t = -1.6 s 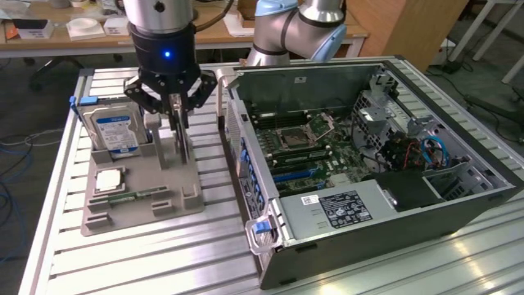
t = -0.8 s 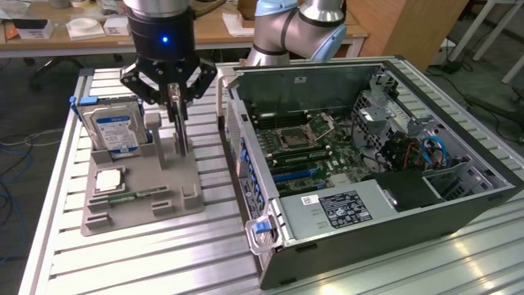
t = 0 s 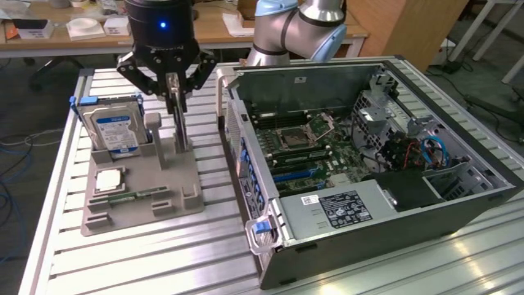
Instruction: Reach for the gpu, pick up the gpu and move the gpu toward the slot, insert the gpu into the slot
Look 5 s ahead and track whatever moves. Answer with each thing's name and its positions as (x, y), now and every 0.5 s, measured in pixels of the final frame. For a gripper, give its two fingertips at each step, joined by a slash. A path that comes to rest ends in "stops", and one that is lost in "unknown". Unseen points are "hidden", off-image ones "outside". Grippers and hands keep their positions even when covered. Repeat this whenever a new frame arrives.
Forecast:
graphics card: (178, 114) (177, 110) (177, 106) (176, 103) (176, 100) (175, 97) (176, 96) (178, 95) (182, 94) stops
gripper: (182, 112)/(172, 113) (182, 107)/(171, 109) (181, 104)/(171, 105) (181, 100)/(170, 101) (181, 96)/(170, 98) (180, 94)/(169, 95) (180, 94)/(169, 95) (183, 94)/(172, 95) (186, 93)/(176, 94) stops

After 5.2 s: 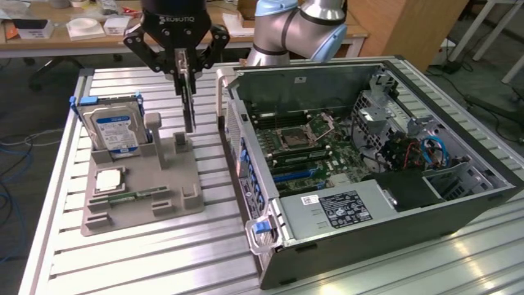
graphics card: (187, 94) (190, 94) (194, 92) (197, 90) (201, 88) (206, 86) (212, 85) (218, 84) (221, 84) (226, 84) (234, 84)
gripper: (191, 93)/(181, 94) (194, 93)/(184, 94) (199, 93)/(188, 93) (203, 91)/(193, 92) (205, 87)/(194, 87) (210, 84)/(199, 85) (217, 83)/(206, 83) (221, 82)/(211, 82) (224, 82)/(214, 82) (228, 82)/(218, 82) (234, 81)/(224, 82)

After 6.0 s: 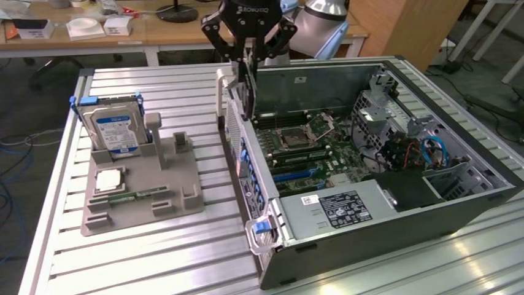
graphics card: (248, 84) (259, 83) (270, 83) (281, 83) (292, 82) (300, 82) (308, 82) (315, 82) (319, 81) (323, 81) (326, 81)
gripper: (250, 81)/(240, 81) (261, 81)/(252, 81) (274, 80)/(265, 81) (286, 80)/(276, 80) (295, 80)/(286, 80) (304, 79)/(295, 80) (313, 79)/(305, 79) (319, 79)/(311, 79) (324, 78)/(315, 79) (328, 78)/(320, 78) (331, 78)/(323, 78)

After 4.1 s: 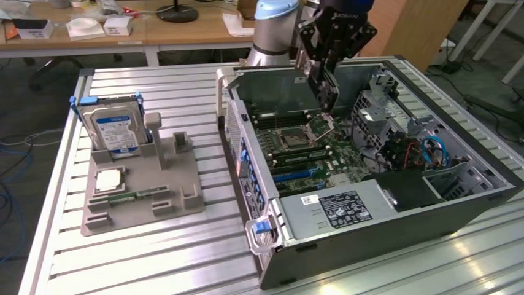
gripper: (325, 78)/(316, 79) (329, 78)/(321, 78) (332, 78)/(324, 78) stops

